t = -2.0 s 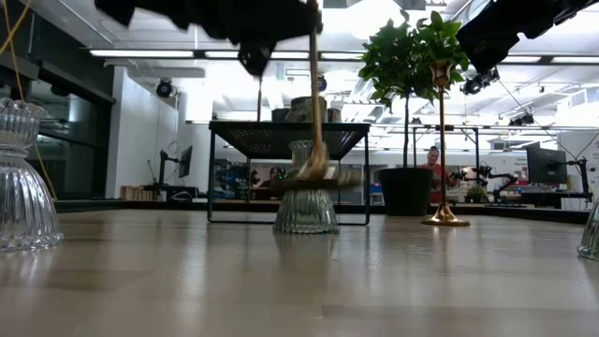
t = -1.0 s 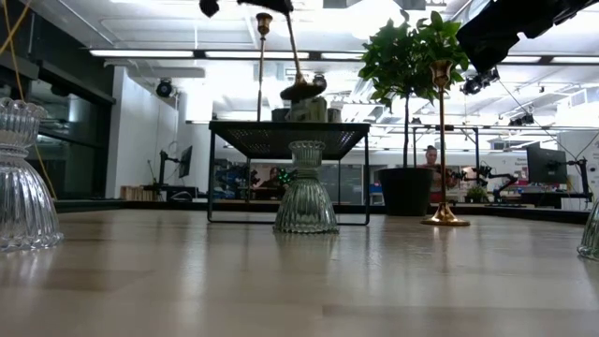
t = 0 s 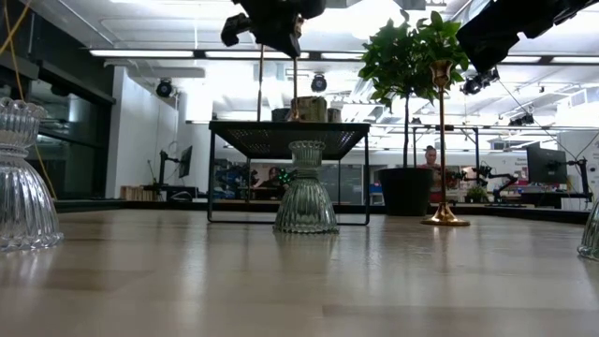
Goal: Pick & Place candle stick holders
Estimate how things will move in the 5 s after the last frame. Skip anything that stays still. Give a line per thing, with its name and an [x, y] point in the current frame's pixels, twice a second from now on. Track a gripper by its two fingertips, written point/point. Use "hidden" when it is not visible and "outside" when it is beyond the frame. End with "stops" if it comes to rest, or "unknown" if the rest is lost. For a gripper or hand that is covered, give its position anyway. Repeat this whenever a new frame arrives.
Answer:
robot's left gripper: [295, 53]/[296, 53] [299, 66]/[299, 66] [295, 71]/[296, 71] [294, 71]/[295, 71] [290, 74]/[298, 73] [295, 66]/[306, 64] [305, 51]/[314, 49] [309, 58]/[318, 55] [308, 59]/[318, 56] [292, 17]/[291, 8] [208, 25]/[201, 15]

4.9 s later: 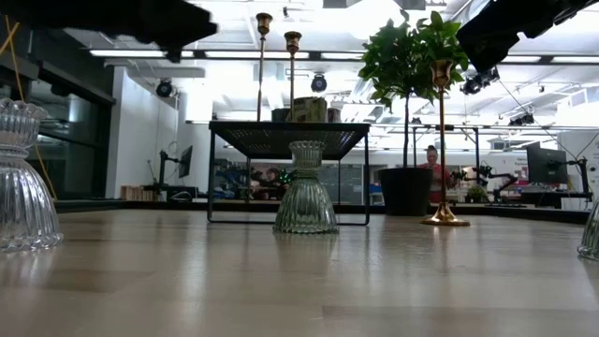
robot's left gripper: [219, 25]/[213, 15] [184, 46]/[177, 38] [180, 71]/[174, 64] [171, 87]/[164, 80] [164, 92]/[158, 85] [161, 94]/[155, 88] stops

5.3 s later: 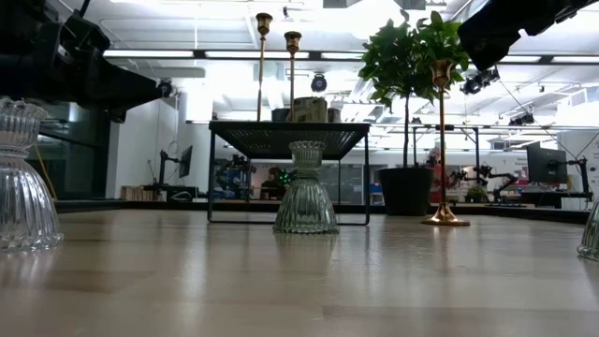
tall gold candlestick holder: [444, 143] [444, 143] [444, 143] [444, 143] [444, 143] [443, 139] [441, 127] [439, 116] [425, 102] [393, 84] [361, 66]
robot's right gripper: [461, 33]/[461, 33] [472, 59]/[472, 59] [481, 100]/[481, 100] [468, 122]/[467, 129] [448, 133]/[453, 136] [434, 120]/[439, 123] [434, 119]/[435, 120] [431, 110]/[431, 110] [420, 61]/[421, 61] [382, 20]/[383, 20] [346, 15]/[347, 15]

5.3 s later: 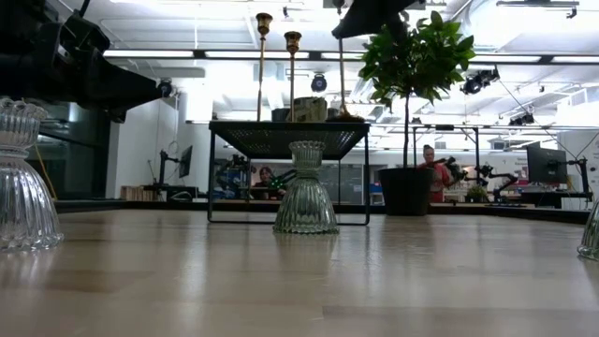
tall gold candlestick holder: [342, 55] [334, 63] [328, 68] stops
robot's right gripper: [335, 32]/[335, 32] [328, 45]/[328, 45] [322, 52]/[323, 53] [324, 56]/[324, 57] [322, 55]/[323, 55] [319, 58]/[319, 58] [319, 59]/[320, 59] [318, 61]/[322, 64] [315, 59]/[324, 65] [316, 58]/[324, 65] [332, 58]/[339, 65]

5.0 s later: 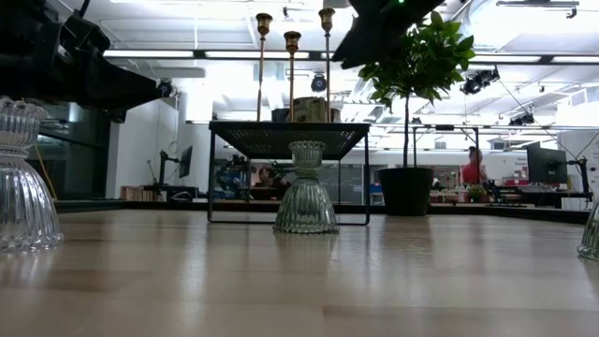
ribbed glass candlestick holder: [597, 185] [597, 185] [597, 185] [597, 185] [597, 185] [597, 185] [597, 185] [597, 185] [597, 185] [592, 183] [573, 176]
robot's right gripper: [332, 58]/[339, 65] [351, 53]/[358, 64] [412, 38]/[407, 59] outside/[579, 65] outside outside outside/[584, 180] outside/[567, 162] outside/[576, 161] outside/[579, 158] [596, 150]/[553, 155]

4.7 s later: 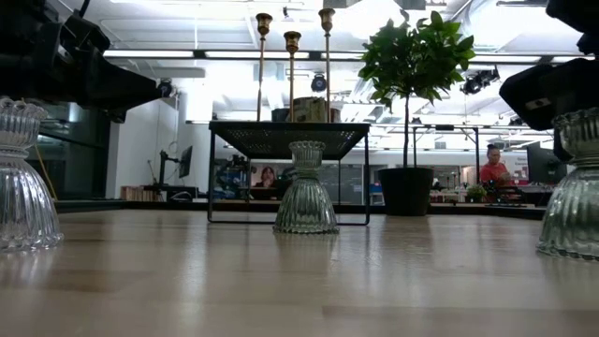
ribbed glass candlestick holder: [588, 183] [563, 171] [518, 147] [441, 104] [377, 71] [361, 72] [348, 79] [332, 90] [331, 95] [333, 99] [335, 101]
robot's right gripper: outside/[566, 158] [579, 143]/[539, 149] [543, 135]/[512, 142] [433, 67]/[422, 79] [371, 42]/[372, 53] [356, 45]/[361, 55] [355, 61]/[363, 71] [333, 70]/[344, 77] [330, 86]/[341, 91] stops

